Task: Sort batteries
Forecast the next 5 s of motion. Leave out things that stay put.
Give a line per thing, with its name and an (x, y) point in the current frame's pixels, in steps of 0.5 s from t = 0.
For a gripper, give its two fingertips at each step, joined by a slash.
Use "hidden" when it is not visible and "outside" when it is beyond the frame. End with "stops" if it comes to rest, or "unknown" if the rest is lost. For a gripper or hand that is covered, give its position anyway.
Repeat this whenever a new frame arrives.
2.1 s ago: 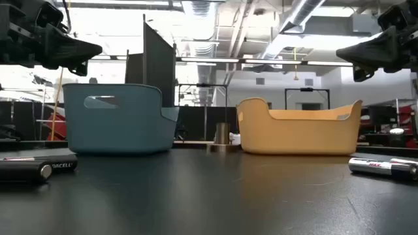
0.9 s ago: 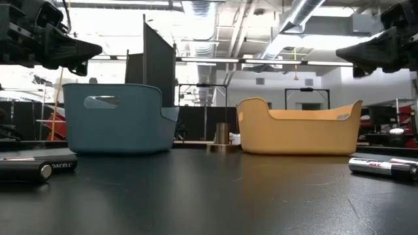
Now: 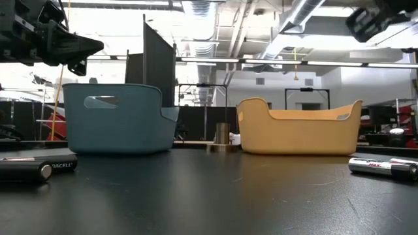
silver Energizer battery: (413, 166) (413, 166) (413, 166) (410, 167) (404, 168) (398, 168) (325, 86) (289, 63) hidden hidden hidden
silver Energizer battery: (383, 168) (383, 168) (383, 168) (378, 168) (369, 168) (358, 168) (353, 169) (361, 168) (364, 168) (367, 168) (369, 168)
right gripper: outside outside (370, 157)/(417, 160) (378, 161)/(417, 163) (391, 166)/(417, 168) (396, 168)/(411, 170) (329, 89)/(335, 94) (294, 69)/(297, 71) (326, 68)/(329, 70) (357, 67)/(361, 68) (376, 66)/(380, 67)

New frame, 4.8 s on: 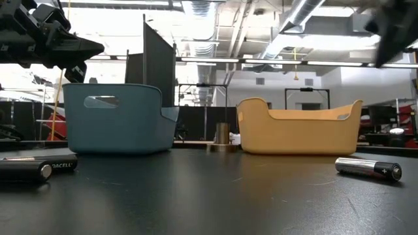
silver Energizer battery: hidden hidden hidden hidden hidden hidden hidden (349, 94) (314, 75) hidden hidden
right gripper: (376, 66)/(380, 67) outside outside outside outside outside outside (330, 92)/(335, 96) (300, 74)/(304, 77) (283, 74)/(290, 76) (286, 79)/(293, 81)

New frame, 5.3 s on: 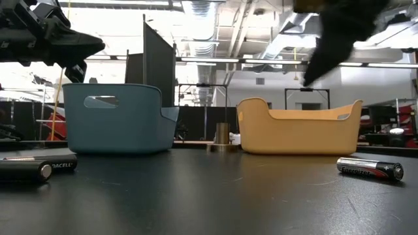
silver Energizer battery: (370, 168) (370, 168) (371, 167) (353, 150) (307, 102) (285, 88) (289, 114) hidden hidden hidden hidden
left gripper: (103, 41)/(105, 46) (101, 37)/(106, 46) (101, 35)/(106, 44) (101, 35)/(106, 44) (100, 34)/(105, 43) (94, 30)/(103, 40) (90, 24)/(105, 37) (94, 36)/(106, 43) (96, 59)/(100, 55) outside outside
right gripper: (303, 80)/(305, 86) (347, 146)/(348, 152) (348, 168)/(349, 174) (330, 150)/(333, 155) (292, 101)/(296, 105) (272, 75)/(278, 77) (265, 74)/(274, 73) (252, 42)/(260, 45) (256, 15)/(263, 20) (263, 5)/(270, 7) (265, 1)/(273, 1)

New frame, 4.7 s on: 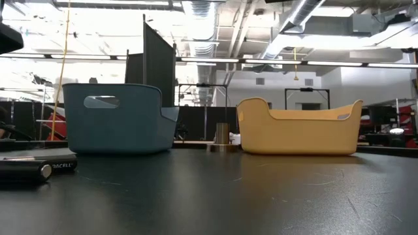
left gripper: outside outside outside (0, 165)/(0, 161) (0, 174)/(0, 168) outside outside (90, 53)/(97, 51) (119, 67)/(123, 65) (108, 60)/(113, 58) (83, 91)/(90, 89)

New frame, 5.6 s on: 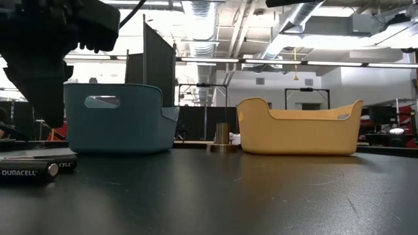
black Duracell battery: (41, 164) (41, 164) (41, 164) (42, 164) (46, 162) (52, 153) (81, 115) (116, 71) hidden hidden hidden
left gripper: (52, 129)/(61, 127) (35, 145)/(55, 142) (39, 170)/(51, 164) (39, 172)/(50, 166) (42, 170)/(50, 166) (47, 160)/(55, 157) (78, 122)/(84, 119) (115, 75)/(119, 74) (125, 72)/(129, 70) (105, 57)/(114, 59) (54, 40)/(86, 53)

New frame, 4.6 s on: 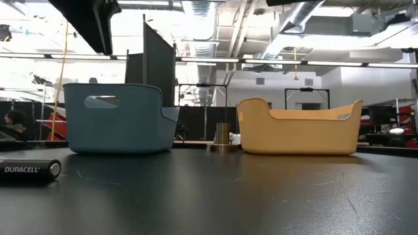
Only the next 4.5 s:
black Duracell battery: (19, 170) (19, 170) (19, 170) (19, 170) (14, 172) (34, 139) hidden hidden hidden hidden
left gripper: (100, 53)/(110, 55) (43, 37)/(80, 52) (0, 154)/(44, 150) (0, 181)/(41, 171) (0, 183)/(23, 174) (22, 149)/(40, 144) (55, 114)/(69, 110) (87, 92)/(96, 90) (118, 71)/(123, 69) (129, 38)/(133, 36)

